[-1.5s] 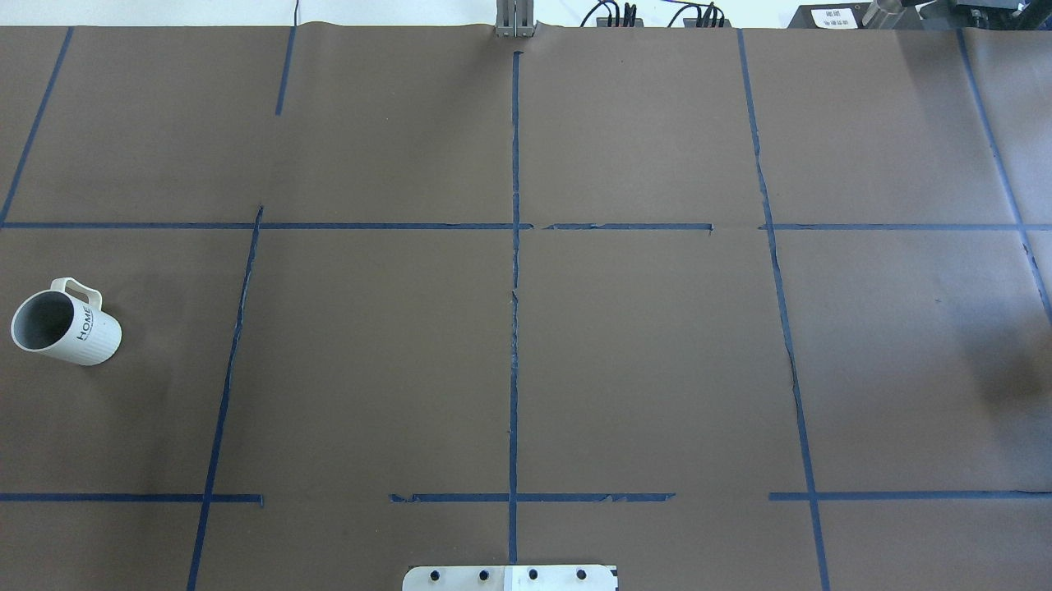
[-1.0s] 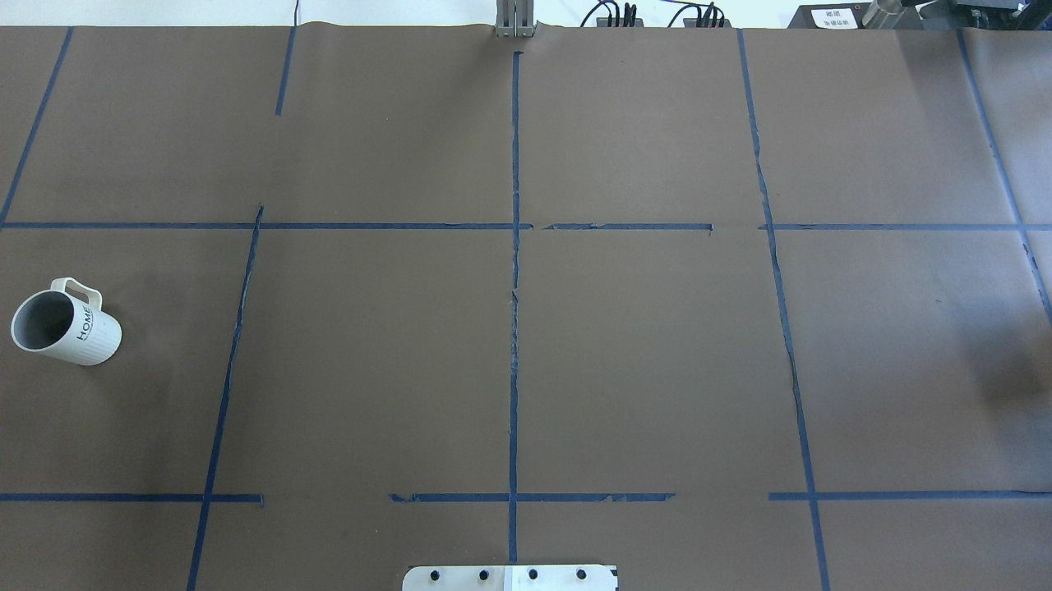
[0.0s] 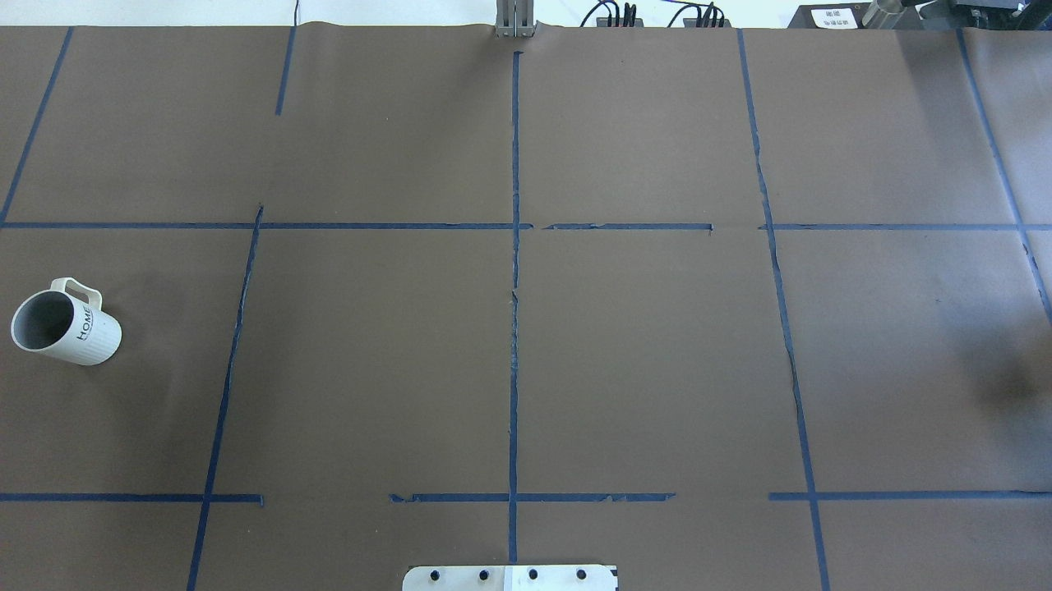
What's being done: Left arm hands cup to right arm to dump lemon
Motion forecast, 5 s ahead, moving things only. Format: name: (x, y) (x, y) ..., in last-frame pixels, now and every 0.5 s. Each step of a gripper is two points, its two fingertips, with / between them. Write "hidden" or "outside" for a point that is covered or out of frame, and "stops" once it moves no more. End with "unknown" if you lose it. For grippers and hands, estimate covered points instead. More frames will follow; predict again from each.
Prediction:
white mug: (67, 325) (67, 325) (67, 325) (67, 325) (67, 324) (86, 305) (138, 253) (191, 201) (292, 181) (393, 170) (443, 182)
robot's left gripper: outside outside outside/(26, 315) outside/(54, 332) (27, 334)/(33, 334) (24, 299)/(27, 299) (80, 231)/(83, 231) (163, 186)/(166, 186) (280, 196)/(283, 195) (361, 181)/(364, 179) (420, 204)/(422, 201)
robot's right gripper: outside outside outside outside outside outside (1050, 176)/outside (915, 158)/(954, 120) (786, 166)/(820, 124) (635, 192)/(679, 151) (539, 232)/(590, 191)

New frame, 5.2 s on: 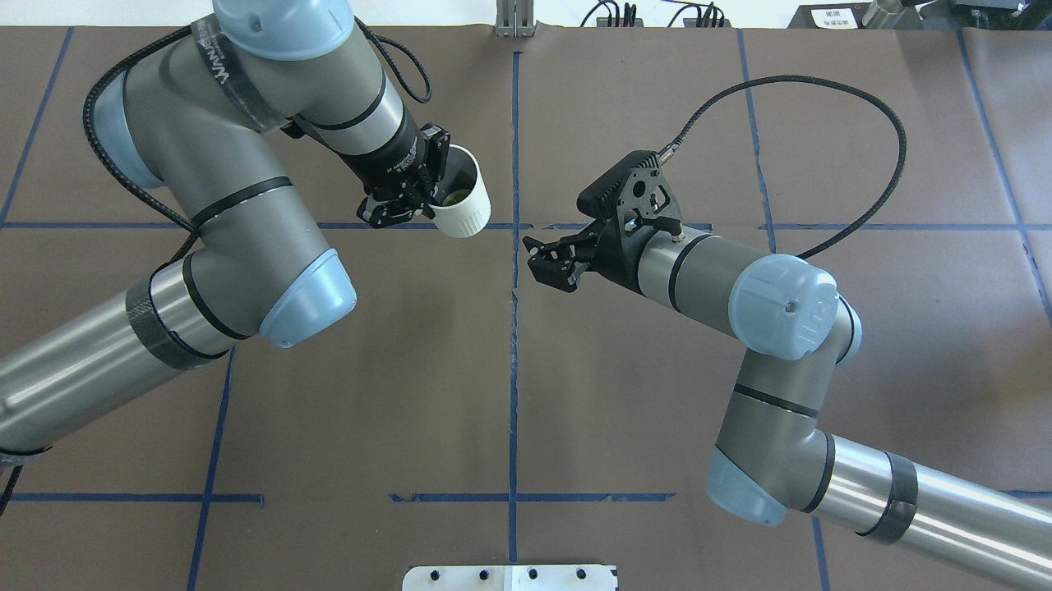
white mug: (459, 192) (480, 203) (497, 206) (510, 204) (523, 203) (530, 206) (533, 211) (531, 214) (521, 226) (524, 223) (589, 185)
robot's left gripper: (430, 213)/(432, 210) (458, 228)/(460, 225) (487, 217)/(489, 214) (498, 218)/(500, 215) (499, 225)/(501, 222) (504, 236)/(506, 233) (508, 238)/(510, 235) (509, 239)/(513, 235) (469, 251)/(502, 213) (350, 233)/(409, 174) (253, 235)/(323, 200)
robot's right gripper: (526, 241)/(577, 200) (515, 245)/(566, 202) (505, 250)/(556, 202) (503, 251)/(554, 203) (504, 251)/(555, 203) (505, 248)/(557, 200) (505, 248)/(557, 201) (496, 254)/(543, 213) (492, 265)/(540, 226) (499, 259)/(547, 221) (560, 222)/(608, 188)

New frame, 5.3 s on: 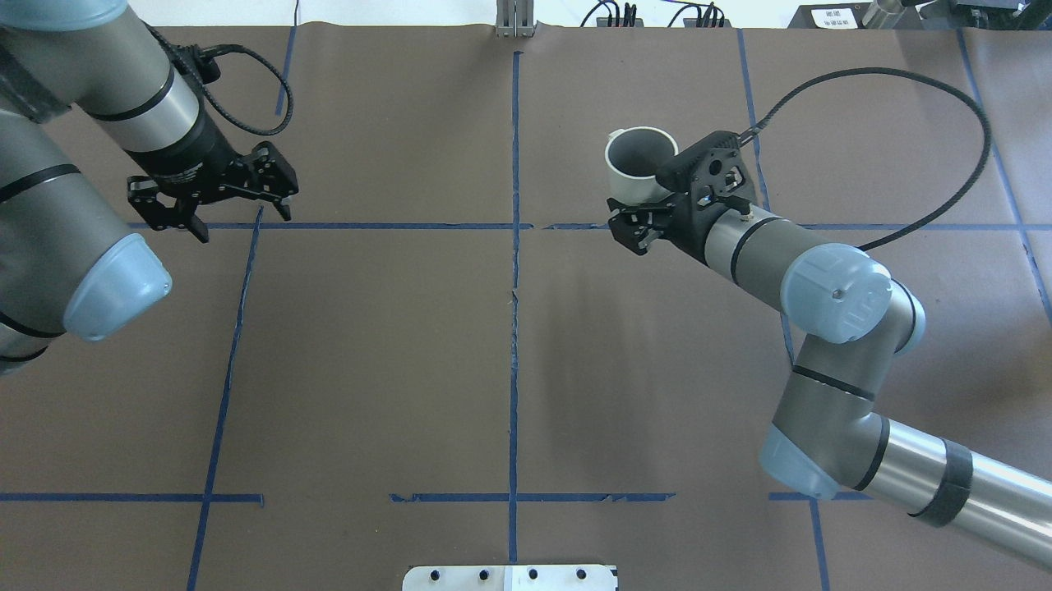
white mug: (641, 167) (820, 184) (957, 217) hidden hidden hidden hidden hidden hidden hidden hidden
robot's left gripper: (181, 236)/(256, 225) (90, 235)/(165, 241) (92, 237)/(168, 241) (94, 238)/(170, 241) (96, 238)/(172, 241) stops
robot's right gripper: (634, 200)/(683, 173) (775, 218)/(824, 198) (921, 248)/(968, 235) (1050, 264)/outside outside outside outside outside outside outside outside

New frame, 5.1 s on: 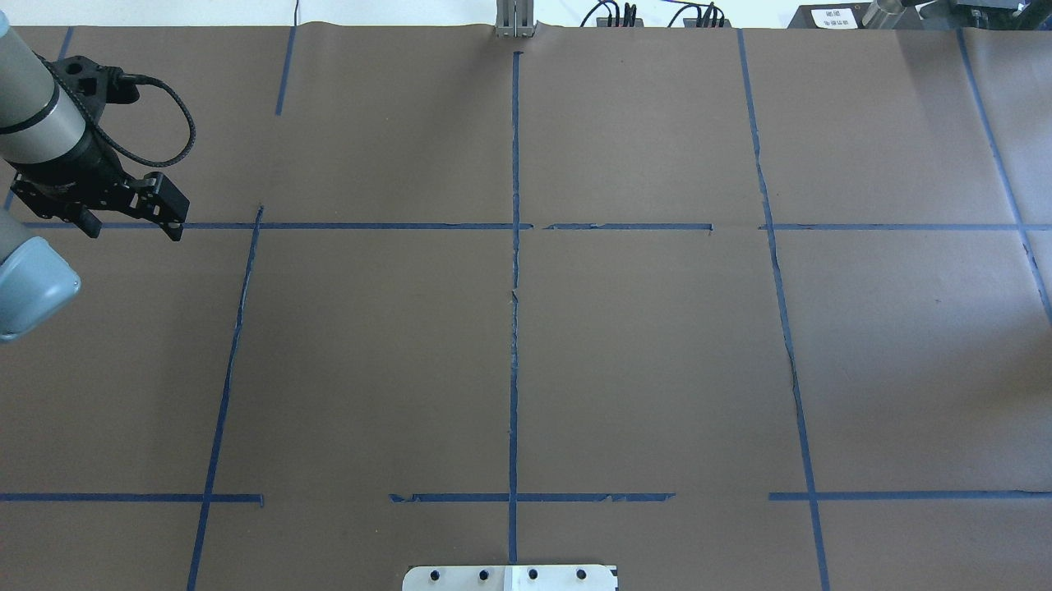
white mug: hidden hidden hidden hidden hidden (993, 100) (829, 123) (666, 147) (599, 172) (546, 198) (499, 220)
robot's left gripper: (101, 231)/(177, 234) (100, 231)/(176, 235) (100, 232)/(176, 236) (101, 232)/(176, 236) (108, 230)/(183, 233) (154, 225)/(227, 232) (211, 233)/(282, 241) (260, 214)/(336, 210) (332, 187)/(405, 166) (383, 188)/(452, 160) (407, 223)/(474, 200)
robot's right gripper: outside outside outside outside outside (952, 126)/(995, 119) (795, 160)/(840, 132) (621, 183)/(668, 154) (531, 212)/(581, 186) (487, 237)/(539, 210) (477, 246)/(530, 219)

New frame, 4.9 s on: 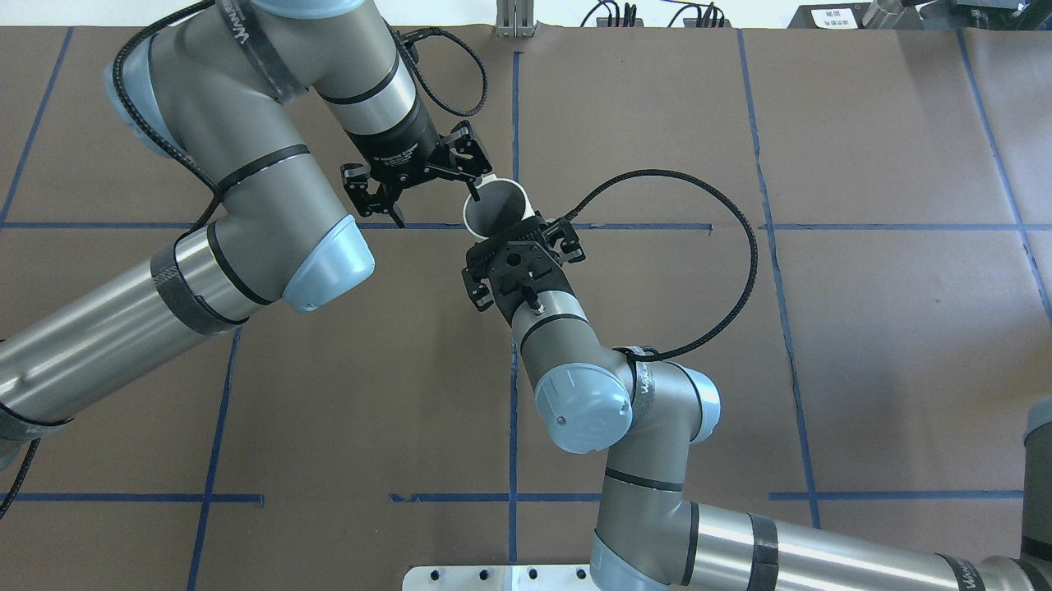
robot's left gripper: (405, 220)/(472, 196) (418, 229)/(480, 208) (433, 233)/(480, 218) (442, 240)/(486, 226) (455, 239)/(475, 232) (458, 239)/(472, 234) stops

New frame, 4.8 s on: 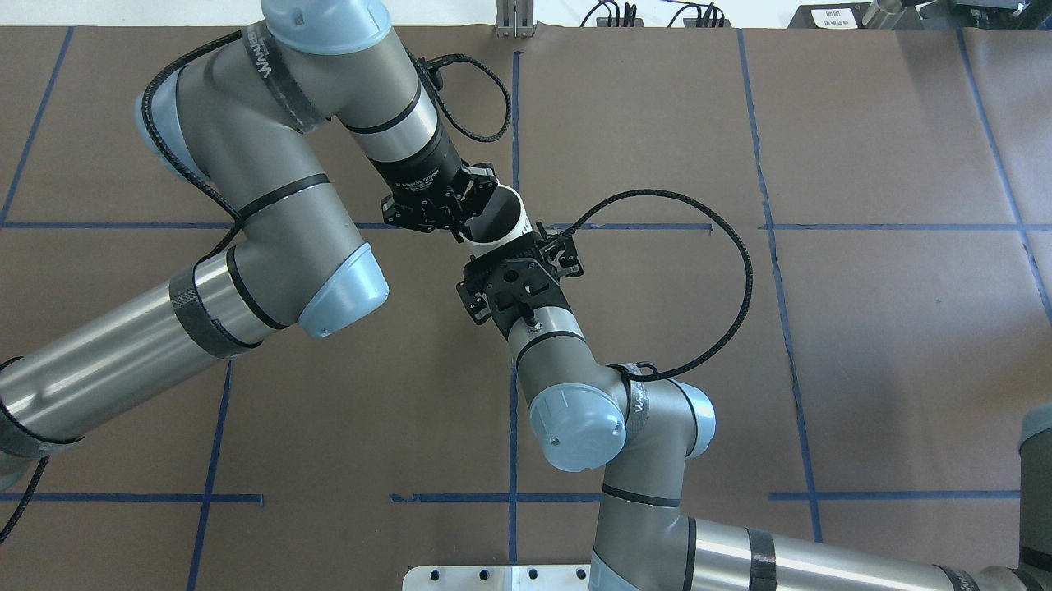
white mug: (498, 225) (497, 223) (497, 222) (495, 217) (407, 201) (284, 180) (158, 217) (100, 266) (90, 281) stops
robot's left gripper: (463, 237)/(466, 236) (463, 237)/(466, 236) (463, 232)/(466, 231) (452, 213)/(455, 212) (384, 178)/(387, 176) (239, 155)/(243, 154) (99, 221)/(103, 220) (43, 275)/(47, 274) (47, 280)/(52, 279) outside/(58, 275) outside
robot's right gripper: (473, 259)/(532, 229) (472, 259)/(532, 230) (473, 264)/(532, 234) (473, 265)/(532, 235) (472, 259)/(532, 229) (487, 231)/(546, 203) (575, 186)/(630, 160) (708, 127)/(763, 113) (832, 101)/(882, 82) (899, 127)/(948, 108) (1004, 166)/outside

